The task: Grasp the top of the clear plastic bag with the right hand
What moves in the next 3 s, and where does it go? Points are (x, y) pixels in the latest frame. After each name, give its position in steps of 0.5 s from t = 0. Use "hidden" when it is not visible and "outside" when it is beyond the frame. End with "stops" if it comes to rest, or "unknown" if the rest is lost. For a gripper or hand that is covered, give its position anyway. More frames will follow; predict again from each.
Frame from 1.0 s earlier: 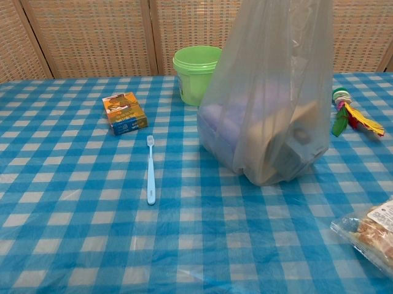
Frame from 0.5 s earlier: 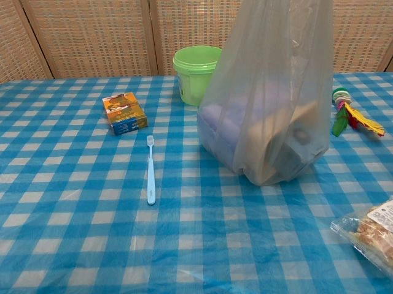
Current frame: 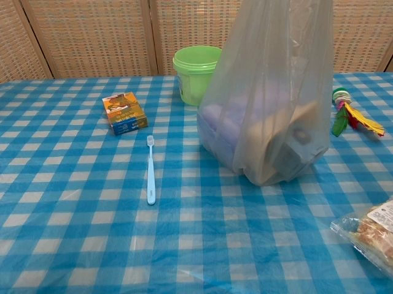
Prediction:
clear plastic bag with groceries: (272, 96) (272, 96) (270, 97) (258, 97) (248, 95) stops

